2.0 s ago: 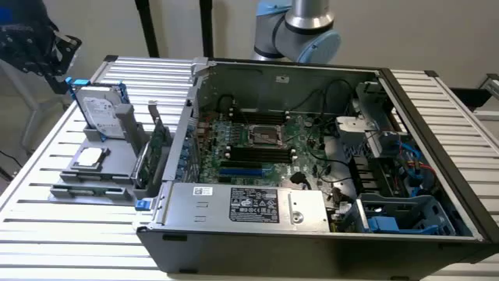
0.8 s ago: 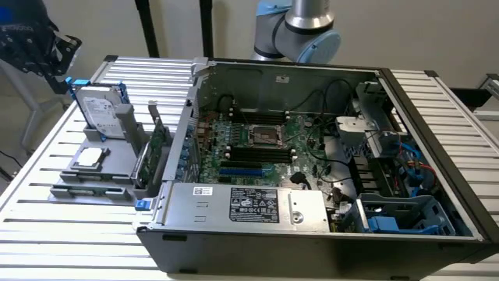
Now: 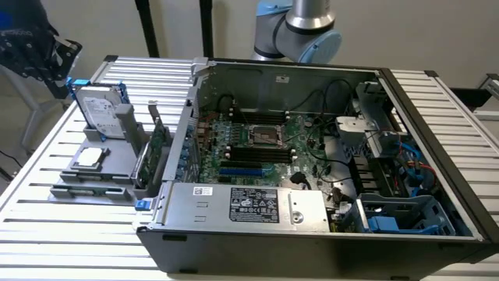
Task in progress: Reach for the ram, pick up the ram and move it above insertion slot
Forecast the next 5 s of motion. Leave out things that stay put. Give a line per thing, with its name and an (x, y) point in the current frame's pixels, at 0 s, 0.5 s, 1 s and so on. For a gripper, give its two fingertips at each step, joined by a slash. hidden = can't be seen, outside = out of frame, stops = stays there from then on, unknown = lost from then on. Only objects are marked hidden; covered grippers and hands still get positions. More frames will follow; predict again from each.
black robot gripper: (60, 98)/(66, 95) (59, 107)/(64, 104) (57, 115)/(62, 111) (54, 122)/(60, 118) (54, 124)/(59, 120) stops

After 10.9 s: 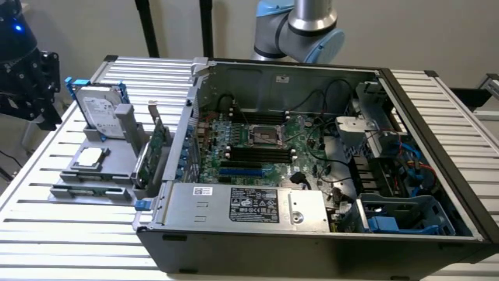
black robot gripper: (51, 130)/(59, 123) (51, 134)/(61, 123) (52, 138)/(64, 124) (55, 142)/(66, 129) (58, 146)/(68, 133) (60, 151)/(71, 137) (63, 155)/(73, 141) (65, 159)/(75, 145) (67, 162)/(77, 149) (69, 166)/(79, 153) (72, 170)/(80, 156)

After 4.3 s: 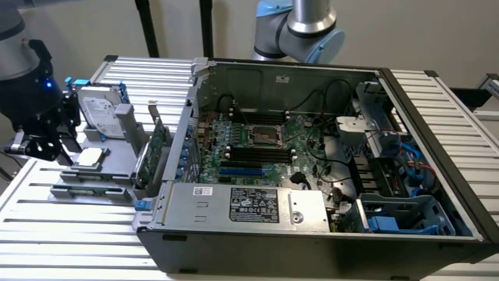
black robot gripper: (69, 165)/(78, 151) (71, 169)/(80, 155) (73, 172)/(81, 158) (75, 176)/(83, 162) (77, 179)/(85, 165) (79, 182)/(87, 168) (81, 185)/(89, 172) (83, 188)/(90, 174) (85, 190)/(92, 177) (87, 193)/(94, 180) (89, 195)/(96, 182)

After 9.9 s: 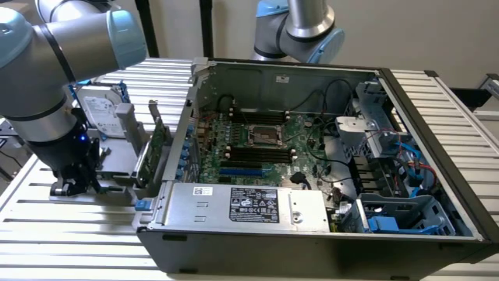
green RAM stick: (90, 191) (90, 191) (89, 188) (87, 184) (83, 178) (80, 171) (81, 163) (81, 155) (79, 146) (81, 136) (84, 126)
black robot gripper: (96, 192)/(97, 189) (96, 191)/(97, 188) (95, 189)/(96, 186) (92, 185)/(94, 182) (89, 179)/(90, 176) (86, 173)/(87, 169) (86, 165)/(88, 162) (87, 156)/(88, 153) (87, 147)/(89, 144) (90, 137)/(92, 134) (95, 128)/(97, 124)

